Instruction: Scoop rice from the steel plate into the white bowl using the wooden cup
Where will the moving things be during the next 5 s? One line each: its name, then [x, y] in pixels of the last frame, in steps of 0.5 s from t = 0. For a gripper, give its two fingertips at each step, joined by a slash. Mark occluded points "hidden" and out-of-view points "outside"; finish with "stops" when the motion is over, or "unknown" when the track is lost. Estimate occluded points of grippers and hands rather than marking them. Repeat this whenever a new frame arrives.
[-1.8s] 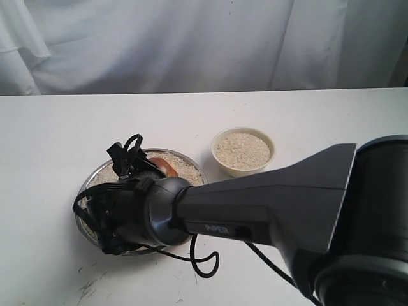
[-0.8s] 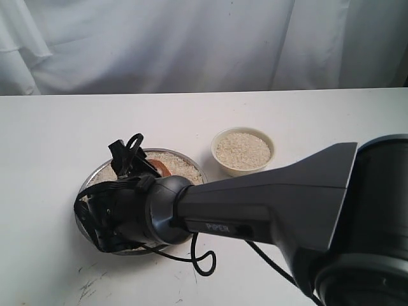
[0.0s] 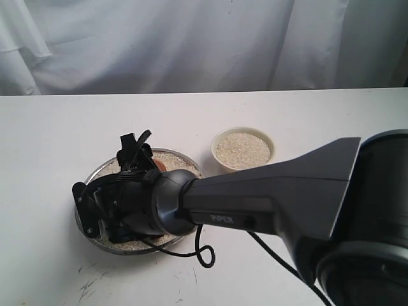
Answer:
wooden cup: [149, 176] hidden hidden [144, 168] [153, 141] [205, 119] [244, 111] [266, 106] hidden hidden hidden
robot's right gripper: [153, 198]/[141, 158] [150, 197]/[149, 156] [147, 197]/[152, 156] [135, 181]/[153, 141] [134, 159]/[163, 124] [205, 126]/[232, 92] [259, 114]/[281, 76] [269, 128]/[280, 89] [262, 139]/[260, 100] [269, 139]/[260, 101] [280, 135]/[266, 99]

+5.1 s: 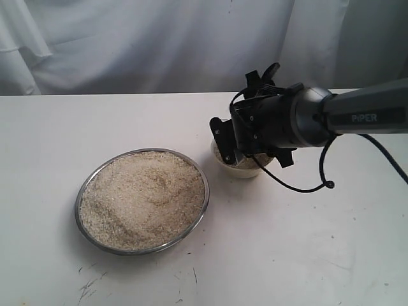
wooden cup: hidden [265, 108] [265, 113] hidden hidden hidden hidden hidden hidden [216, 135] [203, 149]
robot's right gripper: [280, 134]/[266, 98] [274, 127]/[256, 92] [277, 131]/[253, 100] [281, 135]/[271, 94] [253, 158]/[258, 109] [240, 217]/[234, 165] [203, 200]/[197, 152] [196, 208]/[194, 160] [224, 169]/[214, 127] [229, 160]/[214, 121] [215, 164]/[194, 128]

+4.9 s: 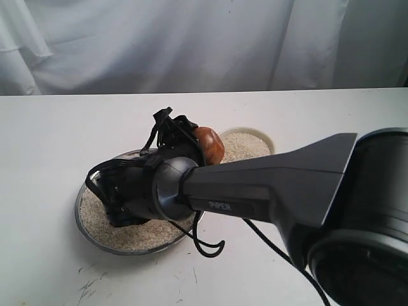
wooden cup: [204, 147] [200, 158] [197, 161] [189, 168] [170, 167] [172, 162] [184, 154] [190, 155] [191, 158] [189, 163] [184, 169]
robot's right gripper: [216, 165]/[196, 129] [211, 176]/[189, 142] [207, 178]/[186, 143] [200, 185]/[179, 149] [173, 184]/[159, 145] [182, 185]/[166, 147] [191, 173]/[176, 135] [199, 173]/[184, 135] [201, 178]/[185, 141] [200, 182]/[184, 145] [197, 187]/[181, 150]

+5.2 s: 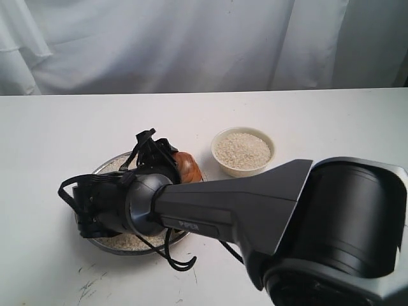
wooden cup: [182, 171] [174, 173] [155, 173] [155, 173] [154, 173] hidden [147, 178] [150, 156] [172, 164] [212, 135] [266, 109]
robot's right gripper: [190, 192]/[174, 154] [181, 194]/[165, 157] [157, 194]/[148, 155] [155, 197]/[148, 157] [154, 197]/[151, 156] [148, 195]/[152, 155] [142, 196]/[153, 157] [137, 174]/[158, 139] [163, 184]/[180, 147] [199, 154]/[218, 119] [255, 127]/[276, 96]

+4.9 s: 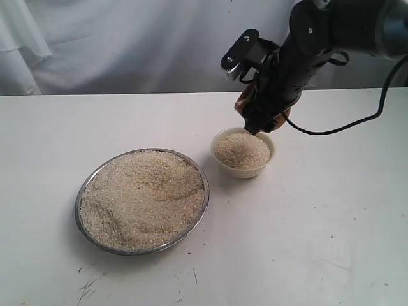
wooden cup: [263, 110] [278, 109] [268, 120] [267, 124] [265, 124] [264, 124] [267, 124] hidden hidden hidden [272, 108]
robot's right gripper: [248, 129]/[269, 98] [275, 132]/[290, 98] [262, 142]/[269, 106] [265, 140]/[267, 102] [263, 142]/[263, 104] [268, 140]/[267, 102] [270, 139]/[267, 100] [271, 137]/[264, 99] [281, 137]/[271, 99] [276, 137]/[263, 100] [279, 127]/[265, 90]

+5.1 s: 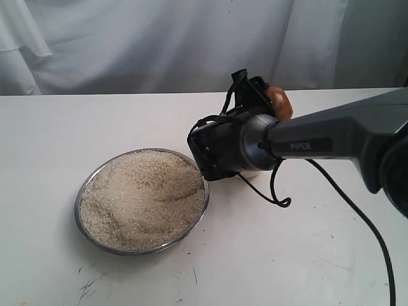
wooden cup: [272, 106] [268, 106] [275, 114] [265, 115] [248, 108] [251, 119] [264, 136] [277, 151] [287, 153] [264, 177] [245, 186]
robot's right gripper: [279, 125]/[264, 88] [273, 119]/[256, 83] [278, 125]/[287, 83] [247, 125]/[281, 96] [225, 126]/[267, 106] [223, 132]/[268, 114] [247, 142]/[286, 126] [246, 176]/[276, 148] [260, 172]/[285, 147] [243, 198]/[262, 172] [228, 206]/[245, 179]

